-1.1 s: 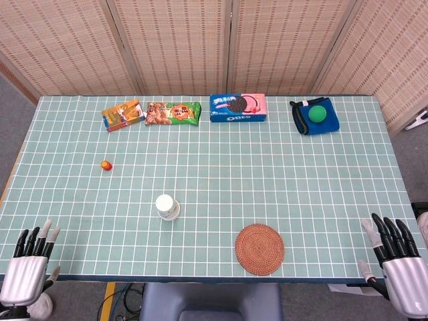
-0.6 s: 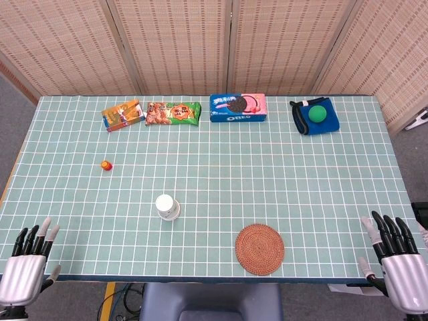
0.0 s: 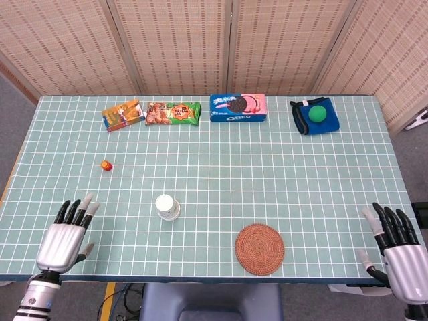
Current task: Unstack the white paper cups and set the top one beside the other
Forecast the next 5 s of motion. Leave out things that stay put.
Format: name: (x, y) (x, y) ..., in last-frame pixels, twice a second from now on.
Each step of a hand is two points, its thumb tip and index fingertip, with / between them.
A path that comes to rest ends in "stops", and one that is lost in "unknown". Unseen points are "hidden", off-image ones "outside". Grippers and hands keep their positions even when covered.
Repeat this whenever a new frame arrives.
left robot hand: (92, 245)/(98, 204) (123, 223)/(132, 184) (144, 215)/(154, 183) (153, 215)/(161, 186) (159, 216)/(166, 191) (160, 213)/(167, 191) stops
right robot hand: (361, 251)/(365, 209) (371, 243)/(378, 201) (375, 237)/(385, 196) (377, 238)/(386, 195) (378, 241)/(387, 197) stops

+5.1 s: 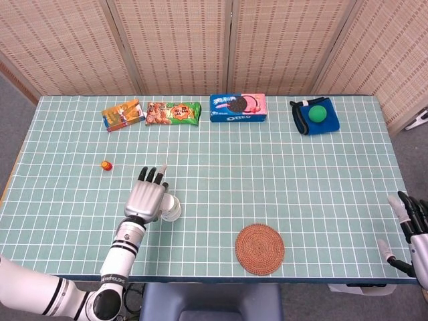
white paper cup: (168, 205) (163, 201) (150, 198) (136, 200) (135, 204) (135, 207) (136, 209) stops
left robot hand: (160, 211)/(167, 192) (156, 209)/(162, 189) (141, 207)/(146, 185) (126, 209)/(130, 187) (125, 212)/(128, 191) (125, 214)/(127, 193) (126, 216)/(128, 196) (128, 216)/(130, 197) (126, 217)/(127, 189) (121, 219)/(122, 181) (72, 247)/(67, 206)
right robot hand: (380, 240)/(391, 197) (379, 239)/(389, 196) (379, 239)/(390, 196) (380, 241)/(389, 197) (380, 242)/(390, 198) (380, 243)/(390, 199) (380, 244)/(390, 201) (381, 244)/(392, 201) (381, 246)/(391, 202) (380, 247)/(389, 204) (371, 249)/(378, 207)

